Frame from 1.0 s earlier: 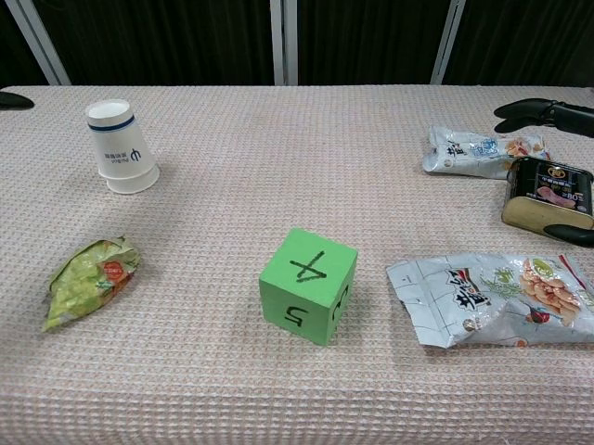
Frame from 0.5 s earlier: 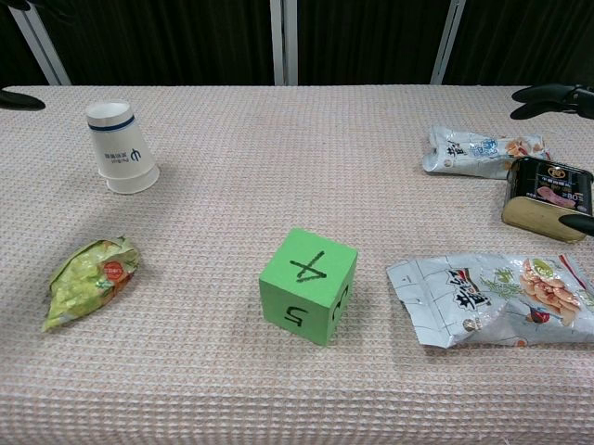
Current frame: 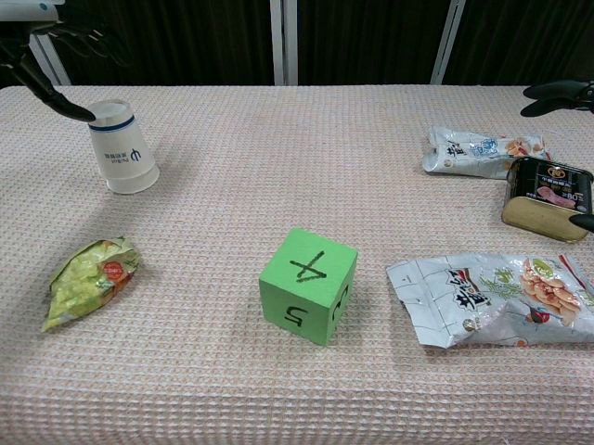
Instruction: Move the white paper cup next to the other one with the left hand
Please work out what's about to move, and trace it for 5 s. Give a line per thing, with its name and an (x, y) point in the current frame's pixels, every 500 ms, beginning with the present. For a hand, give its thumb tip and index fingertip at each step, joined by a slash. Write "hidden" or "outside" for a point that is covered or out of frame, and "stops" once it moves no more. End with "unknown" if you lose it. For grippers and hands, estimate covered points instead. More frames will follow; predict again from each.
white paper cup: (121, 141) (121, 141) (121, 141) (116, 130) (106, 101) (152, 57) (210, 136) (189, 150) (181, 158) stops
left robot hand: (95, 118)/(127, 64) (106, 121)/(135, 86) (107, 124)/(133, 99) (103, 111)/(126, 90) (90, 82)/(113, 56) (130, 35)/(156, 2) (200, 121)/(227, 100) (185, 137)/(208, 117) (177, 145)/(200, 126) (173, 139)/(203, 115) outside
right robot hand: (569, 219)/(521, 113) (567, 218)/(520, 114) (566, 219)/(519, 116) (568, 219)/(522, 115) (573, 216)/(526, 112) (582, 219)/(536, 113) (592, 220)/(546, 115) (592, 219)/(552, 113) (592, 221)/(548, 114) (592, 217)/(557, 109) outside

